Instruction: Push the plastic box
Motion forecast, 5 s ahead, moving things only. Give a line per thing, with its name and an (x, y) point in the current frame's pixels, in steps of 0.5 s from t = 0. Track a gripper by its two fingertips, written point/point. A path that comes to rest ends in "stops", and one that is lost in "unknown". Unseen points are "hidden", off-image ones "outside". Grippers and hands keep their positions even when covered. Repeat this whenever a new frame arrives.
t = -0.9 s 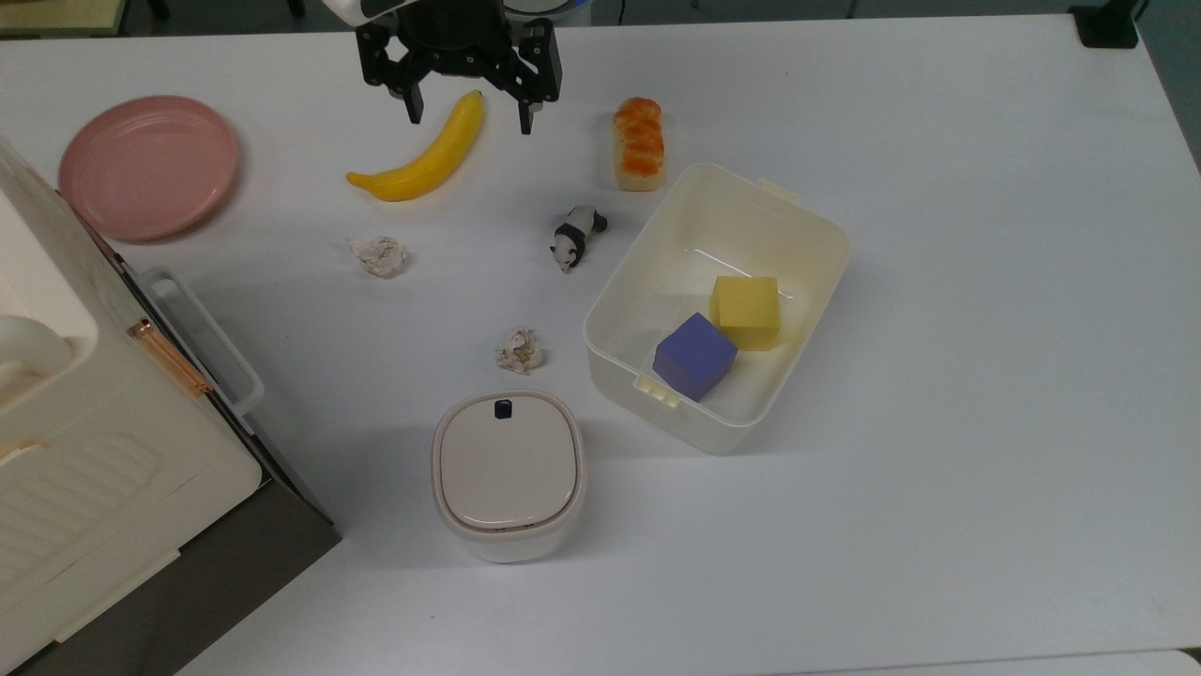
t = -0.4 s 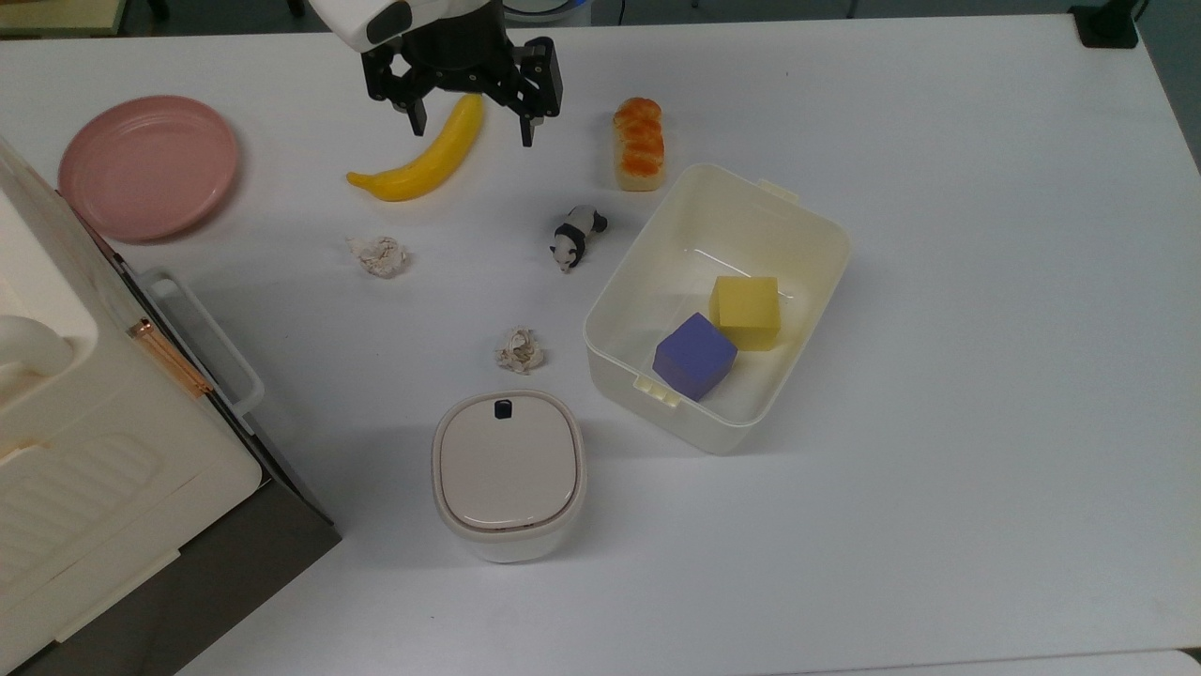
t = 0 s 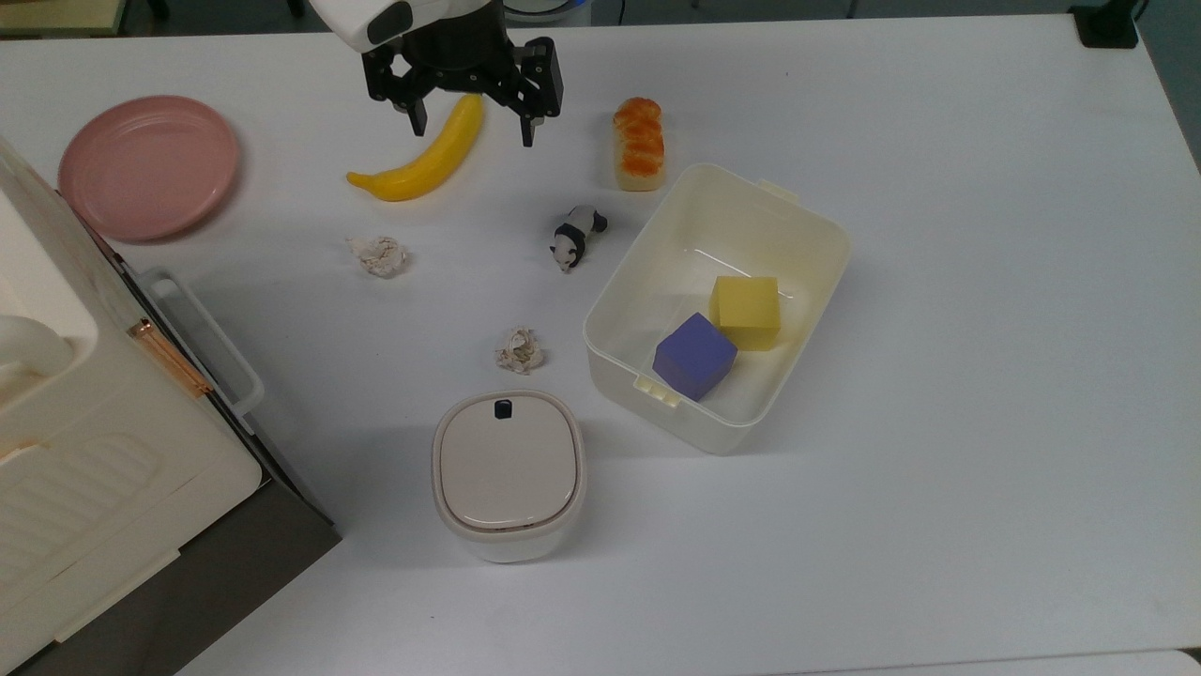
translucent plastic box: (715, 308) (715, 308) (715, 308) (715, 308) (715, 308) (715, 308) (715, 308) (715, 308) (716, 308) (744, 319) (776, 333)
yellow cube: (745, 312) (745, 312) (745, 312) (745, 312) (745, 312) (745, 312) (745, 312) (745, 312) (746, 312) (768, 319) (799, 333)
blue cube: (694, 357) (694, 357) (694, 357) (694, 357) (694, 357) (694, 357) (694, 357) (694, 357) (695, 357) (722, 369) (753, 384)
gripper: (426, 129)/(524, 138) (429, 130)/(527, 138) (430, 129)/(527, 136) (431, 129)/(529, 136) (439, 131)/(537, 136) (457, 140)/(553, 134) (482, 173)/(554, 124) (561, 253)/(608, 194) (585, 299)/(625, 239) (623, 300)/(659, 239) (661, 314)/(694, 253)

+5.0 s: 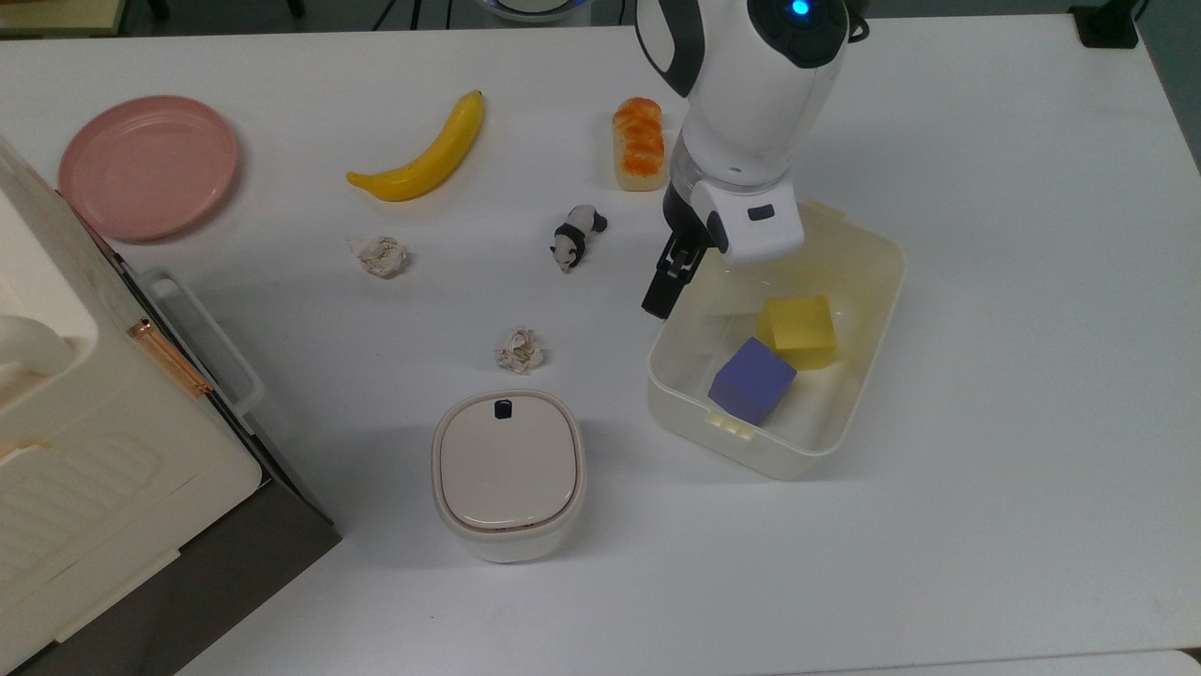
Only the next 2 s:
gripper: (658, 313)/(691, 251) (656, 305)/(696, 246) (517, 155)/(609, 131) (454, 102)/(557, 110) (440, 98)/(542, 107)

